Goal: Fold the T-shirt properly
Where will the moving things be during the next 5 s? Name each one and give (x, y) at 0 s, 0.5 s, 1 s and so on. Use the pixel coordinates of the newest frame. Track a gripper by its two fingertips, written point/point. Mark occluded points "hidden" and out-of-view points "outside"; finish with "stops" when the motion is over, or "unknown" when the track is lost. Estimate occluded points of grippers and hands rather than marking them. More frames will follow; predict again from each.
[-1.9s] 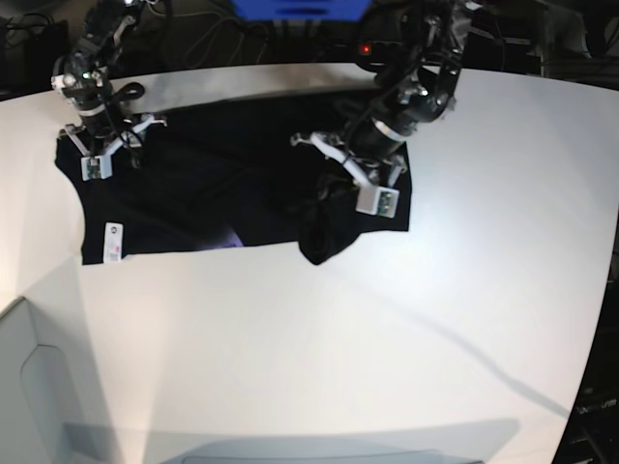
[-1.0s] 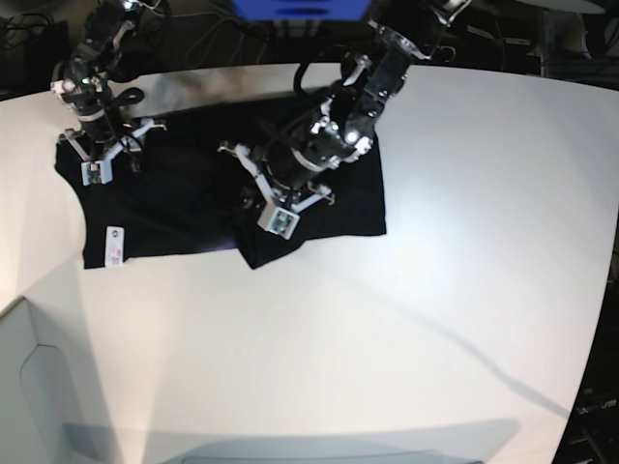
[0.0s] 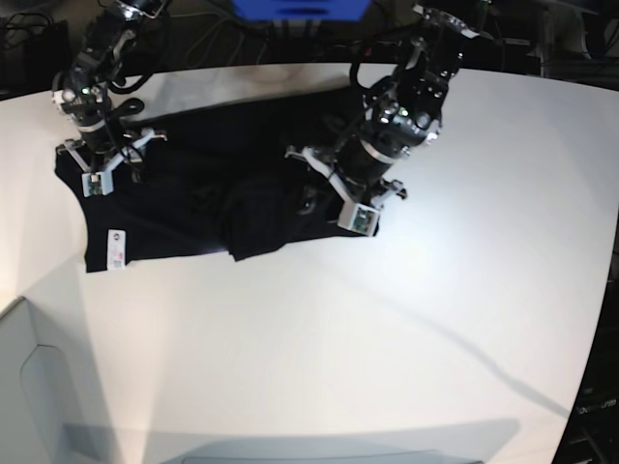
black T-shirt: (228, 180) (228, 180) (228, 180) (228, 180) (228, 181) (229, 182) (230, 182) (231, 183) (255, 183) (291, 182) (301, 182)
robot's left gripper: (328, 215)/(304, 206) (230, 173)/(213, 154) (293, 234)/(270, 220) (399, 207)/(377, 204) (383, 225)/(361, 222) (385, 225)/(363, 222) (386, 225)/(363, 223) (402, 240)/(378, 237) (408, 211)/(386, 211) (408, 216)/(386, 216) (436, 209)/(413, 210)
robot's right gripper: (142, 178)/(118, 181) (142, 177)/(117, 180) (130, 194)/(104, 197) (137, 215)/(110, 218) (97, 212)/(73, 211) (97, 210)/(69, 207) (115, 207)/(103, 208) (107, 209)/(102, 210) (146, 219)/(140, 221) (345, 205)/(341, 209) (339, 197)/(335, 202)

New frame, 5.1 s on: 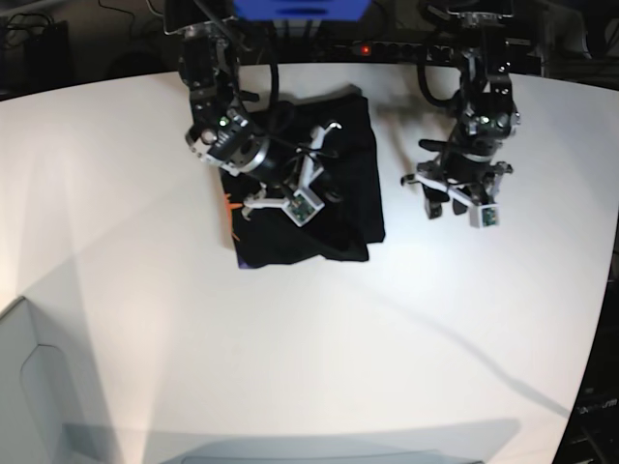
robot's left gripper: (454, 212)/(432, 214) (545, 186)/(526, 195) (549, 186)/(530, 195) (562, 188)/(543, 198) (509, 199)/(489, 209) (383, 224)/(356, 221) (332, 199)/(306, 192) (363, 154)/(338, 141) (379, 164)/(354, 154) (328, 211)/(304, 203) (366, 145)/(343, 130)
robot's right gripper: (337, 196)/(332, 200) (319, 211)/(293, 232) (256, 197)/(230, 212) (313, 145)/(292, 168) (288, 187)/(264, 208) (263, 193)/(239, 213) (210, 212)/(182, 227) (198, 220)/(171, 233) (209, 219)/(181, 232) stops

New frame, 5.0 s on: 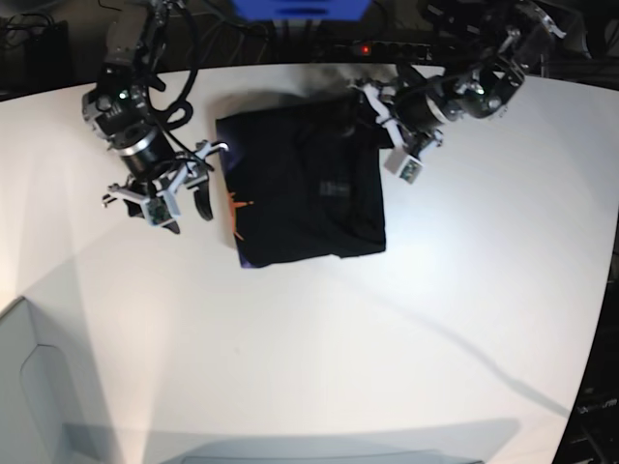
robot's left gripper: (366, 145)/(343, 130) (446, 143)/(421, 134) (538, 165)/(514, 169) (564, 138)/(546, 150) (549, 126)/(532, 139) (549, 118)/(531, 130) (558, 118)/(541, 130) (560, 123)/(543, 136) (480, 173)/(448, 186) (392, 188)/(361, 199) (377, 182)/(360, 188)
robot's right gripper: (209, 216)/(181, 229) (254, 211)/(227, 227) (334, 173)/(313, 194) (341, 163)/(321, 185) (369, 182)/(352, 206) (366, 203)/(348, 225) (372, 205)/(355, 226) (394, 174)/(379, 198) (319, 229)/(295, 251) (245, 211)/(219, 229) (227, 214)/(200, 231)

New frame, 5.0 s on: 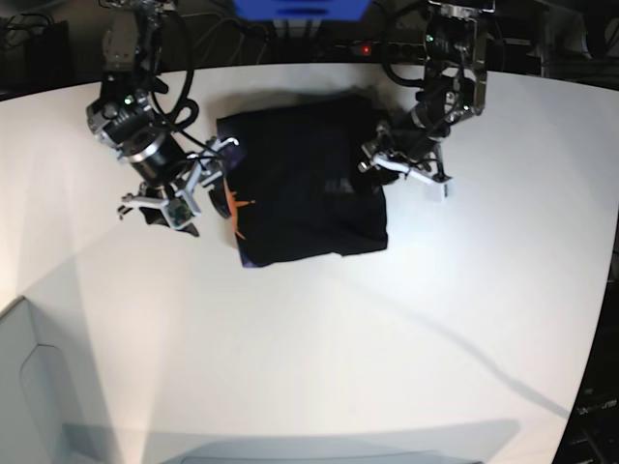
black T-shirt: (305, 181) (278, 188) (240, 194) (201, 189) (192, 176) (191, 175) (191, 175) (191, 175) (191, 175) (191, 176) (194, 179)
robot's left gripper: (377, 182)/(360, 188) (341, 192)/(337, 193) (283, 234)/(279, 231) (204, 243)/(202, 237) (192, 261)/(193, 230) (274, 361)/(254, 328) (488, 241)/(458, 230) (488, 212)/(456, 201) (485, 130)/(484, 130) (484, 85)/(484, 85) (484, 84)/(484, 84)
robot's right gripper: (227, 214)/(200, 231) (163, 215)/(134, 225) (97, 188)/(69, 188) (78, 162)/(52, 160) (79, 160)/(53, 157) (99, 175)/(75, 174) (132, 165)/(130, 165) (113, 168)/(111, 168) (89, 146)/(87, 145) (106, 143)/(104, 143) (118, 130)/(116, 130)

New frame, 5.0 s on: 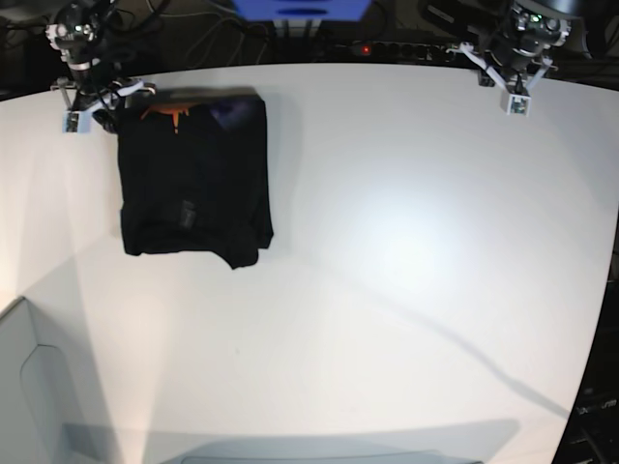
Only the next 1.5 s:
robot's left gripper: (484, 84)/(484, 84) (485, 38)/(485, 38) outside outside
robot's right gripper: (118, 130)/(116, 130) (78, 101)/(77, 101) (141, 13)/(139, 13) (202, 6)/(200, 6)

